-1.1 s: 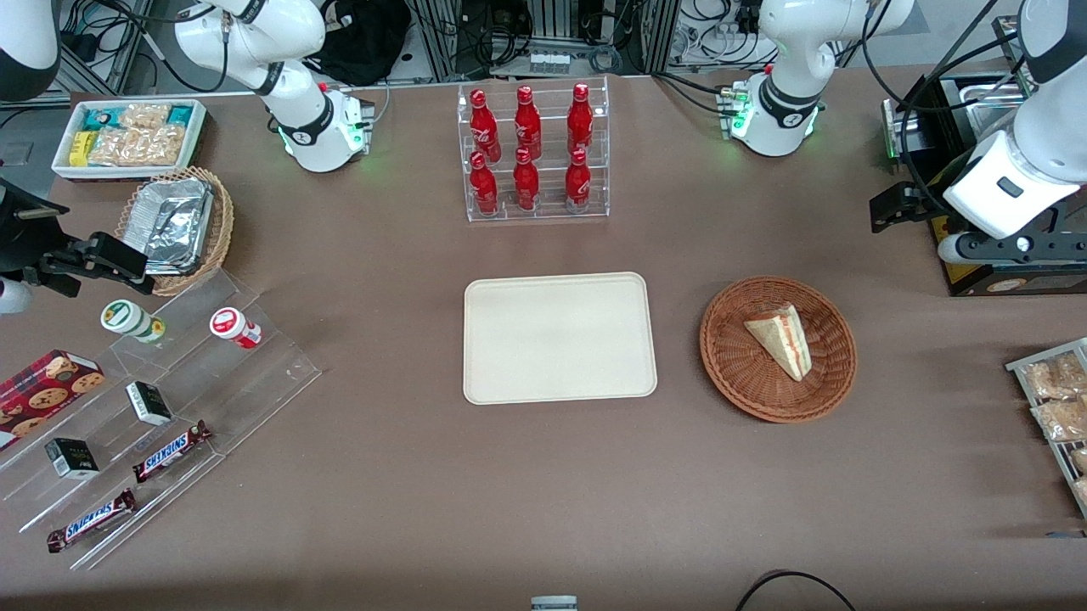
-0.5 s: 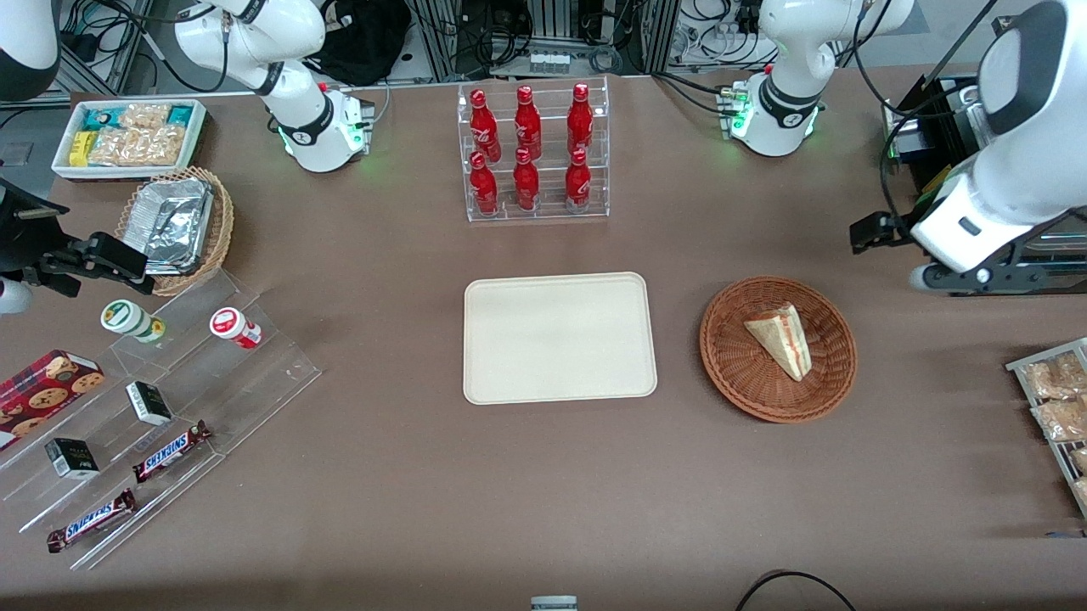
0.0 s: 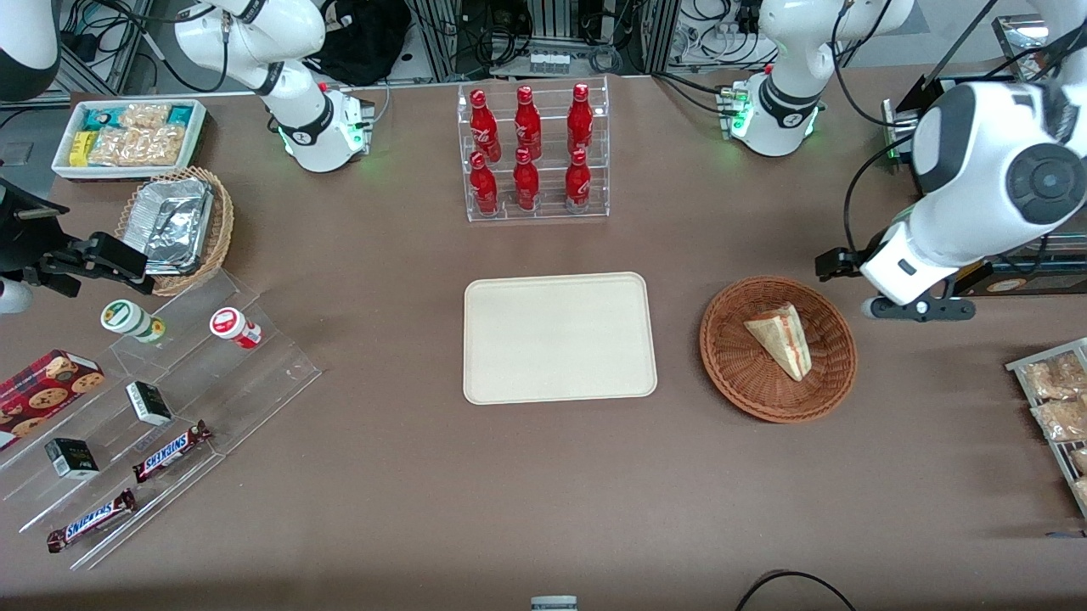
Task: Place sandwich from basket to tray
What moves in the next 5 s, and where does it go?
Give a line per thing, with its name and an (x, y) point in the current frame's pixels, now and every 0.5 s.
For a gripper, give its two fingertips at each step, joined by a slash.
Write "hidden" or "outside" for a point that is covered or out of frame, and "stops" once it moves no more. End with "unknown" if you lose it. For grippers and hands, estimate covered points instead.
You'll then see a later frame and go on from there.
triangular sandwich: (781, 339) (781, 339) (781, 339) (781, 339) (781, 339) (781, 339) (762, 339) (737, 339) (681, 341) (611, 340) (578, 338)
gripper: (824, 276)/(881, 277) (799, 298)/(850, 295) (778, 313)/(821, 296) (767, 327)/(801, 299) (765, 332)/(796, 305) (765, 335)/(789, 314) (778, 326)/(785, 321) (751, 308)/(758, 306) (678, 320)/(685, 318) (609, 316)/(616, 315) (560, 312)/(567, 310)

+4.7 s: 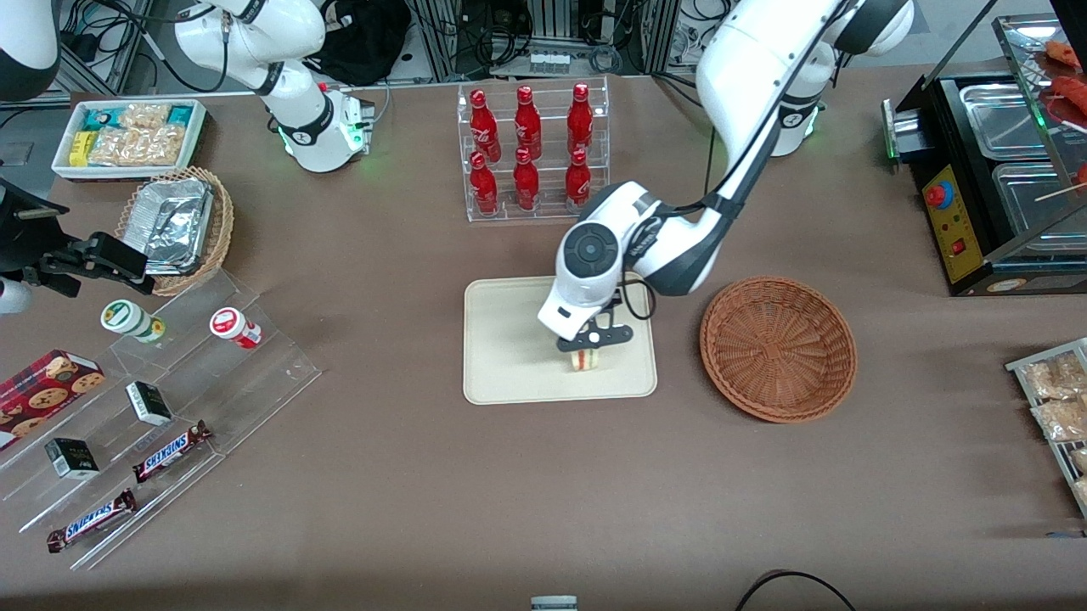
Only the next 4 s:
triangular sandwich: (583, 338) (574, 339) (566, 340) stops
gripper: (581, 315)/(588, 314) (553, 308)/(560, 307) (557, 319)/(564, 317) (542, 325)/(569, 318) (547, 313)/(596, 302) (614, 320)/(666, 307) (702, 329)/(757, 318) (771, 300)/(830, 293) (837, 252)/(899, 252)

